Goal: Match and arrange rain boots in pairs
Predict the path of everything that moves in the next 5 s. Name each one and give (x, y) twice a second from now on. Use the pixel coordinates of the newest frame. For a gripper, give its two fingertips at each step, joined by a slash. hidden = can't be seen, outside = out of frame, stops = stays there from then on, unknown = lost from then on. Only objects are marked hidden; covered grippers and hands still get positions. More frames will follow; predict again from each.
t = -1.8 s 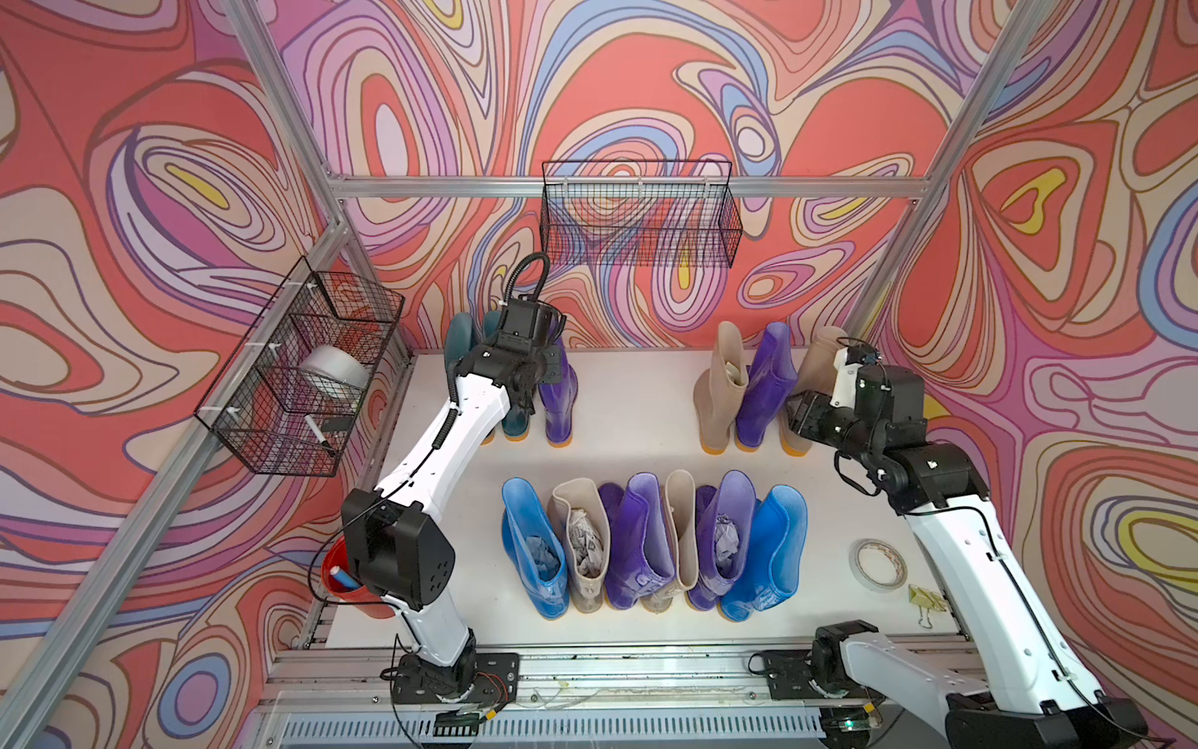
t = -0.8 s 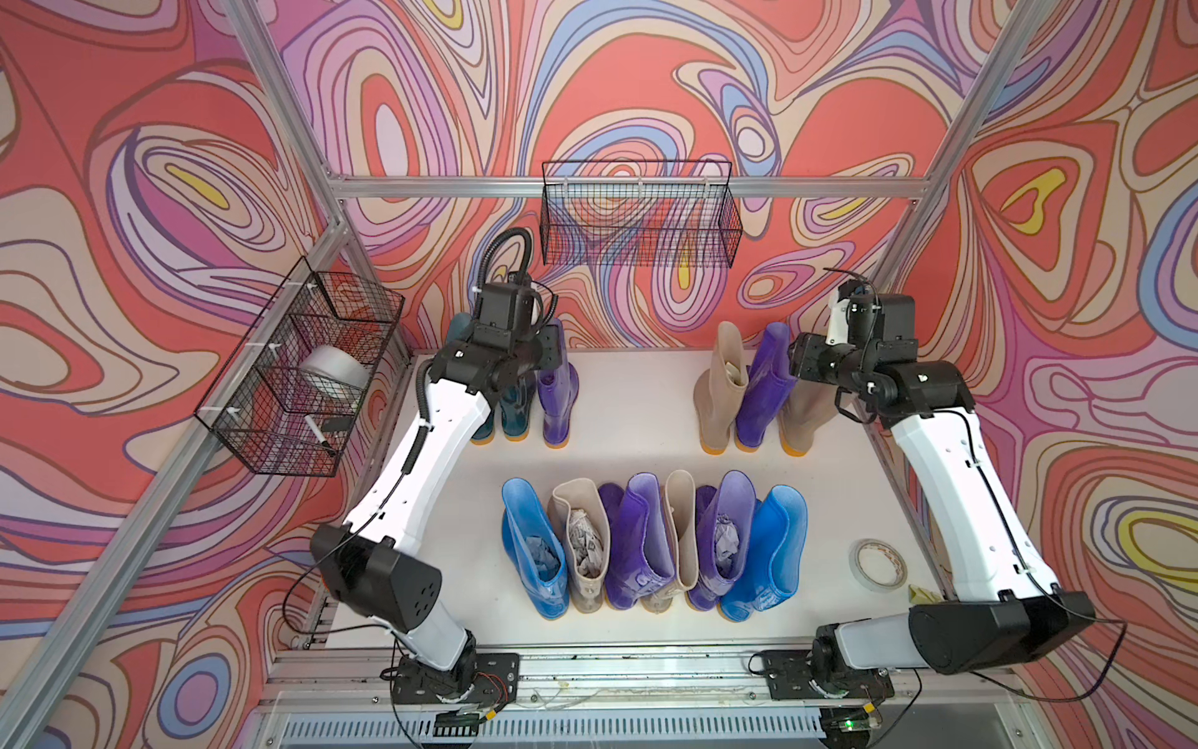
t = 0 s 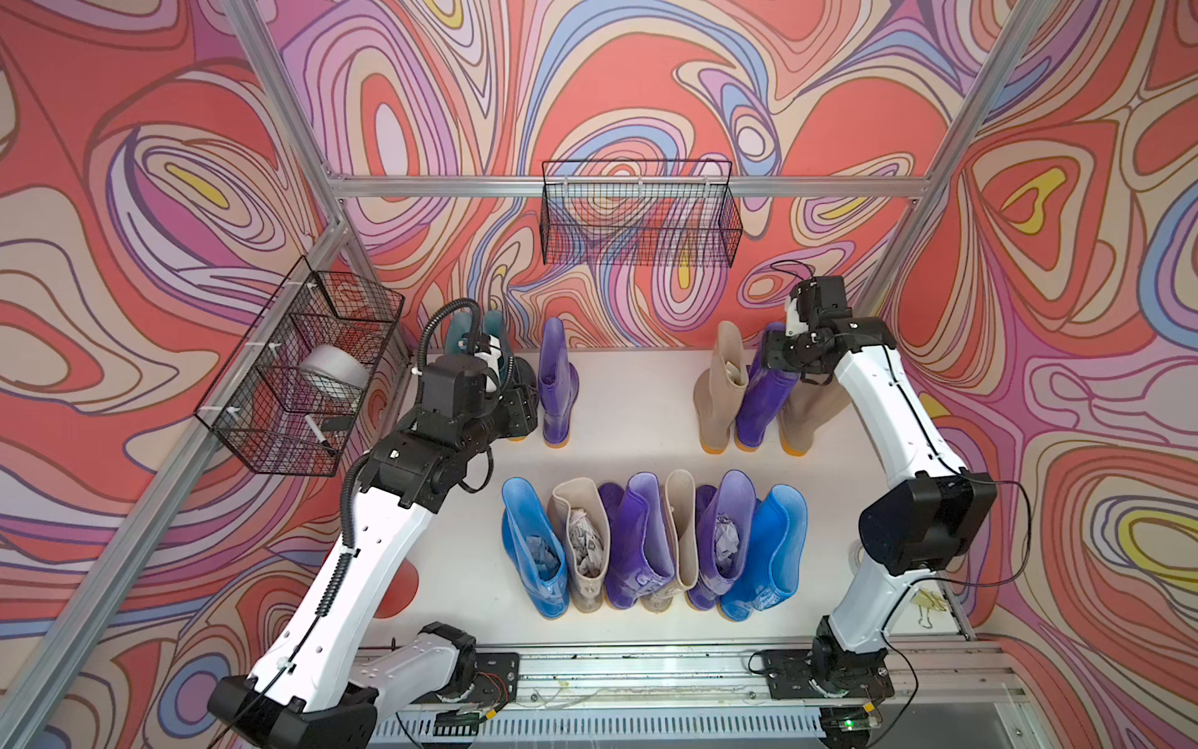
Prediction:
tall purple rain boot: (764, 386) (764, 386) (770, 377) (788, 335) (814, 271) (764, 261) (724, 271) (676, 295) (636, 341) (629, 373) (614, 378)
robot's left gripper: (508, 397)/(538, 394) (507, 403)/(536, 399) (505, 409)/(535, 405) (505, 412)/(535, 409) (509, 417)/(538, 414) (509, 418)/(539, 415) (509, 418)/(539, 415) (509, 419)/(539, 415) (507, 419)/(537, 416) (503, 421)/(533, 418) (501, 428)/(532, 425)
robot's right gripper: (762, 356)/(793, 359) (771, 359)/(779, 360) (782, 343)/(784, 344) (806, 307)/(808, 307) (842, 214)/(844, 215) (797, 189)/(799, 189) (747, 205)/(747, 205) (697, 228)/(698, 228) (648, 289)/(649, 289) (633, 333)/(634, 333) (620, 339)/(621, 339)

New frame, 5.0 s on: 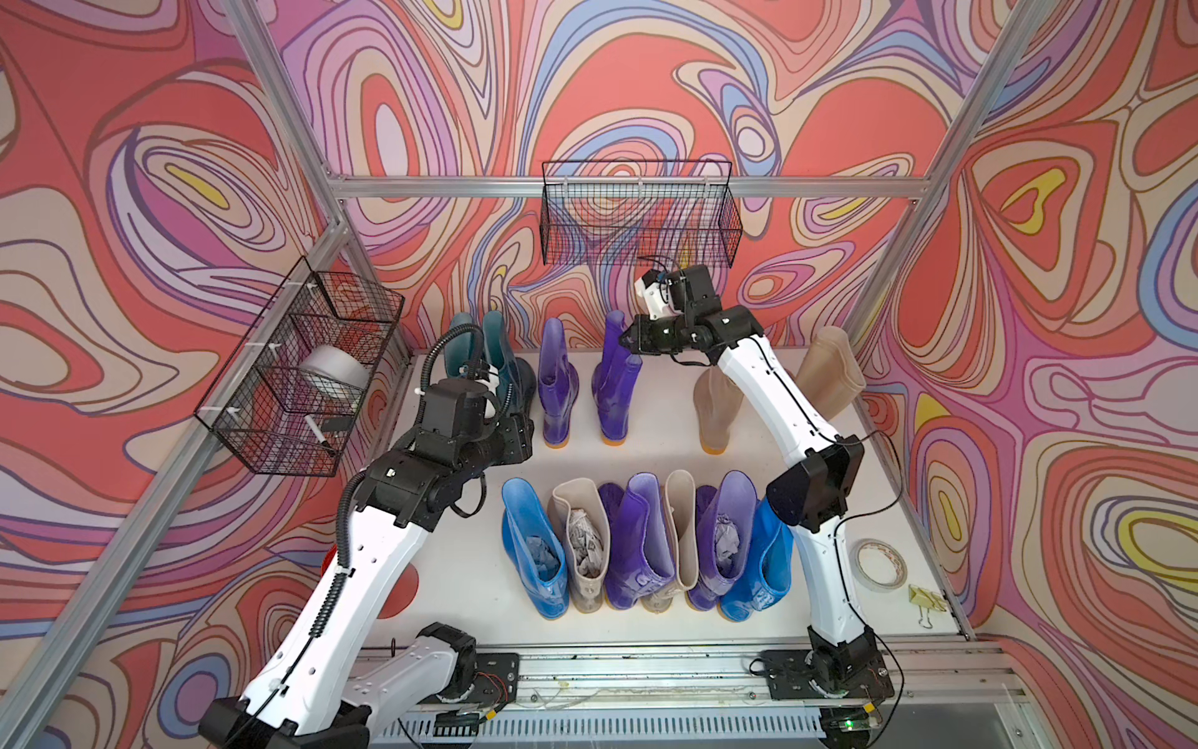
tall beige rain boot: (721, 388) (721, 388) (721, 388) (721, 388) (721, 388) (721, 388) (721, 388) (721, 388) (718, 389) (710, 387) (688, 384)
robot's left gripper: (501, 428)/(532, 425) (501, 430)/(531, 426) (501, 430)/(531, 426) (501, 430)/(532, 426) (501, 432)/(532, 429) (504, 423)/(534, 420) (520, 411)/(550, 409) (533, 423)/(562, 420) (531, 422)/(560, 420) (522, 428)/(552, 425) (512, 431)/(543, 429)
robot's right gripper: (620, 339)/(621, 339) (606, 346)/(607, 346) (595, 344)/(596, 345) (587, 341)/(588, 341) (576, 343)/(585, 344) (589, 319)/(603, 320) (679, 312)/(711, 310) (698, 352)/(745, 348) (717, 360)/(742, 359) (717, 352)/(718, 352) (693, 340)/(695, 340)

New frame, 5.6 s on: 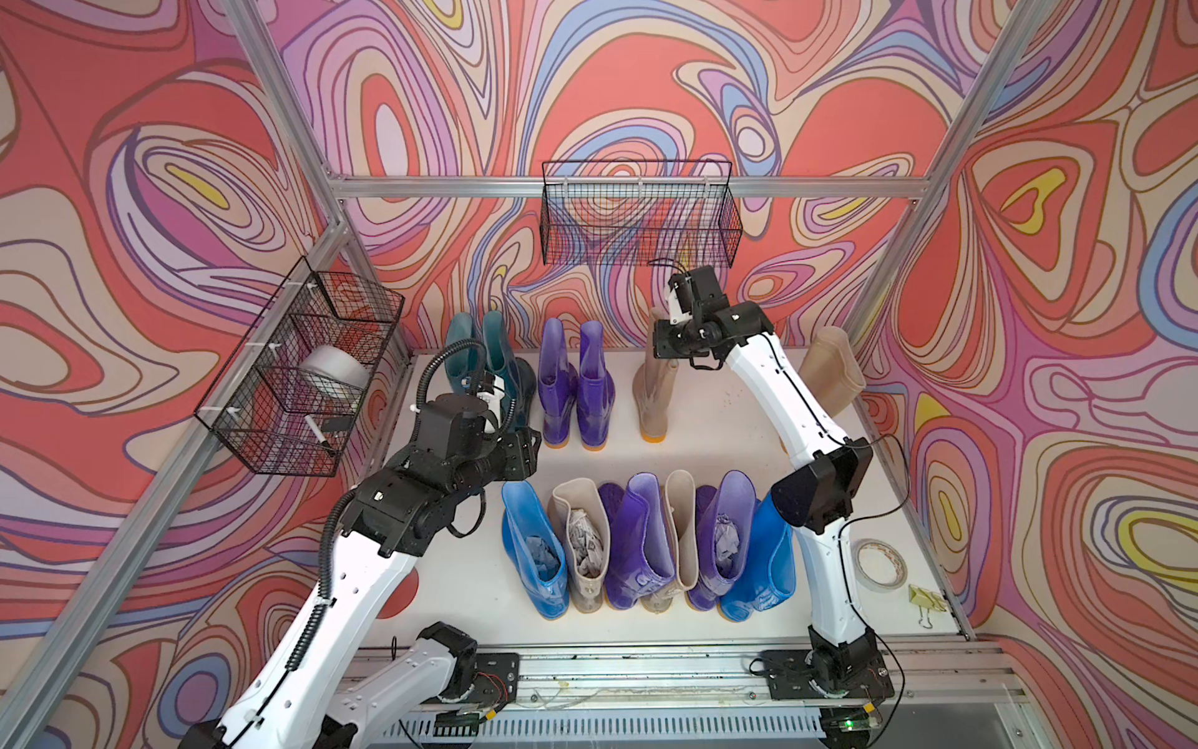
robot's right gripper: (659, 343)/(661, 343) (648, 342)/(649, 342) (637, 344)/(639, 344) (627, 338)/(642, 339) (645, 318)/(665, 318) (777, 331)/(810, 334) (821, 363)/(861, 370) (829, 359)/(869, 368) (828, 354)/(861, 363) (833, 355)/(839, 357) (821, 355)/(823, 355)

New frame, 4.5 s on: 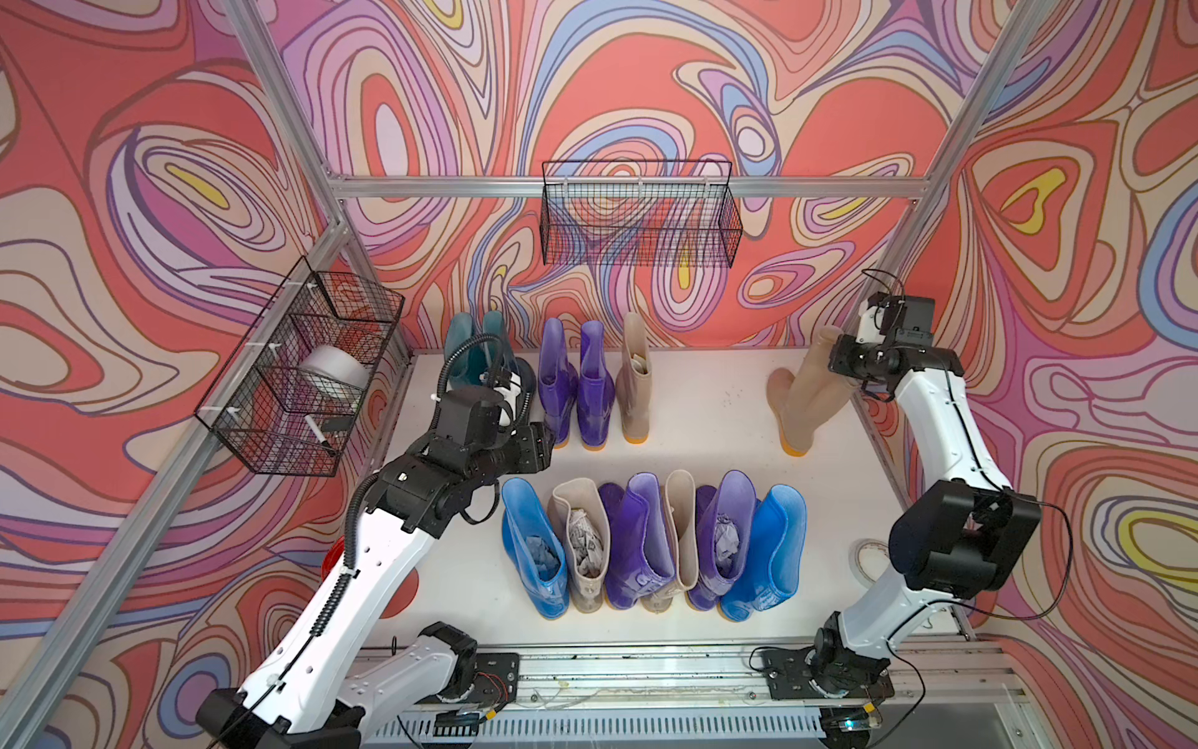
tall beige rain boot: (814, 391) (805, 393) (753, 379) (718, 381) (686, 388) (670, 386) stops
robot's left gripper: (523, 436)/(554, 435) (524, 436)/(555, 435) (524, 436)/(555, 435) (526, 437)/(556, 435) (527, 438)/(557, 437) (524, 439)/(555, 437) (521, 438)/(552, 436) (516, 438)/(549, 438) (492, 441)/(528, 441) (471, 473)/(508, 470) (465, 512)/(500, 504)
robot's right gripper: (833, 355)/(838, 357) (819, 355)/(821, 355) (774, 336)/(776, 336) (728, 336)/(730, 336) (696, 343)/(698, 343) (669, 342)/(671, 342) (659, 337)/(671, 338) (660, 327)/(676, 328) (663, 325)/(682, 325) (673, 328)/(692, 327) (594, 417)/(615, 407)

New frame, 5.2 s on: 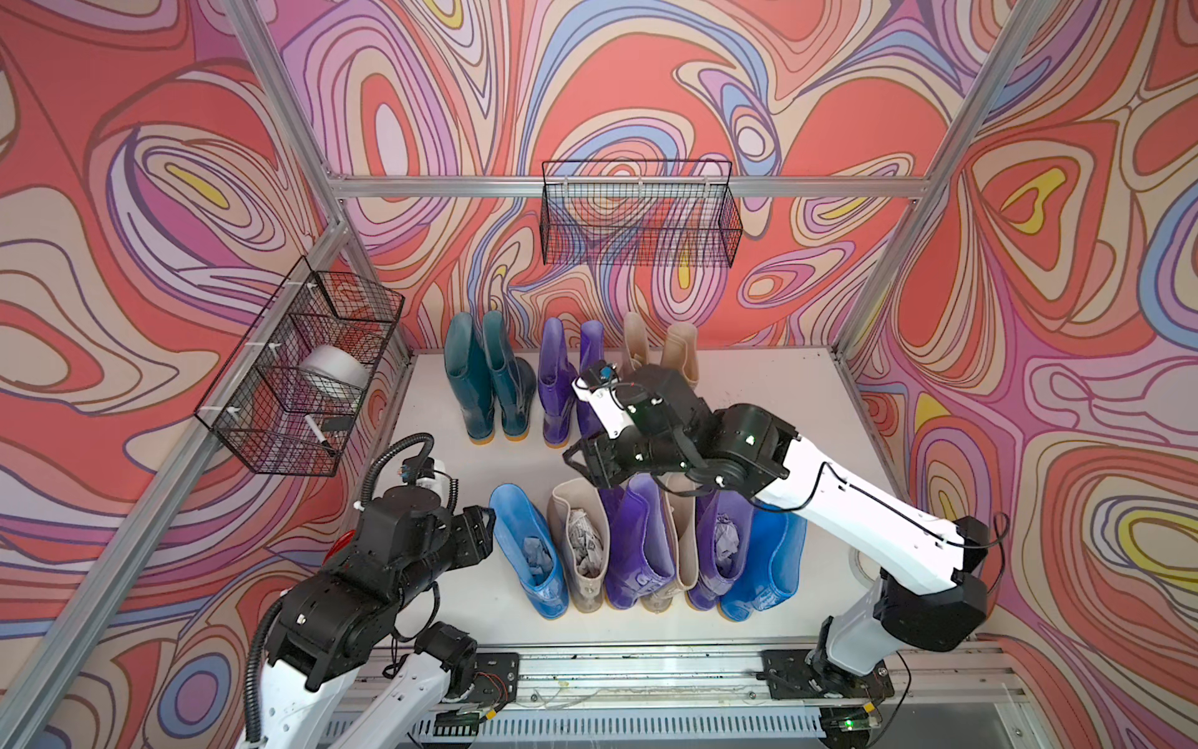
blue rain boot: (535, 547) (535, 547) (535, 547) (535, 547) (535, 547) (526, 543) (562, 498) (696, 375) (810, 272) (789, 303) (785, 332)
robot's left gripper: (460, 522)/(494, 513) (456, 524)/(490, 522) (445, 554)/(474, 559) (445, 556)/(474, 564) (445, 558)/(474, 568) (442, 560)/(470, 570) (429, 529)/(460, 540) (439, 510)/(471, 519) (454, 494)/(486, 501) (470, 488)/(501, 495) (480, 484)/(511, 491)
robot's right gripper: (567, 457)/(588, 444) (509, 531)/(542, 507) (510, 542)/(549, 516) (509, 544)/(548, 519) (519, 541)/(540, 528) (523, 532)/(525, 531) (515, 482)/(517, 481) (611, 304)/(612, 303) (807, 197)/(809, 197) (812, 255)/(815, 254) (835, 297)/(837, 297)

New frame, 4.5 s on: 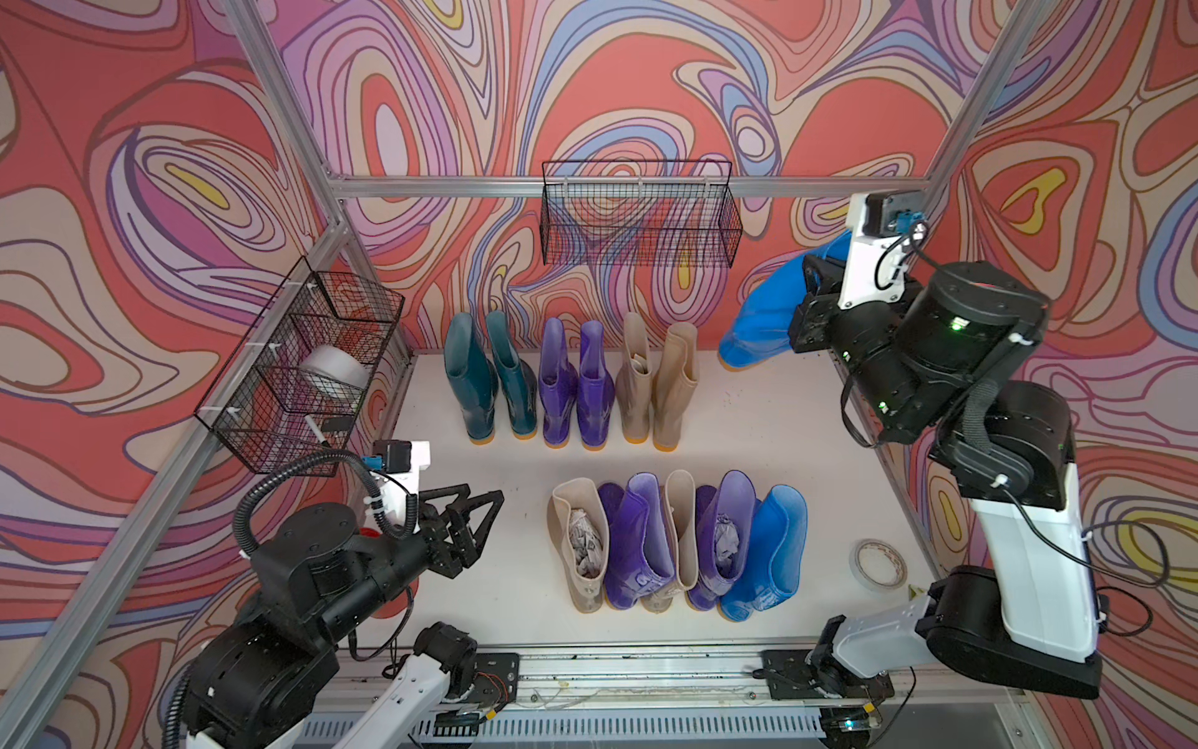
blue rain boot: (788, 305) (784, 334) (781, 363) (760, 384) (736, 387) (720, 389) stops
robot's left gripper: (472, 487)/(503, 494) (480, 484)/(510, 491) (487, 481)/(518, 486) (500, 470)/(530, 475) (509, 470)/(539, 474) (507, 470)/(537, 474) (506, 469)/(537, 474) (507, 469)/(537, 473) (507, 469)/(538, 473) (511, 468)/(541, 473) (527, 455)/(557, 462)
robot's right gripper: (810, 259)/(812, 258) (832, 301)/(834, 302) (810, 328)/(812, 328) (778, 345)/(780, 345) (748, 352)/(750, 352) (728, 357)/(729, 357) (724, 350)/(725, 350) (718, 350)/(728, 350) (713, 333)/(730, 334) (732, 329)/(752, 330) (780, 416)/(810, 419)

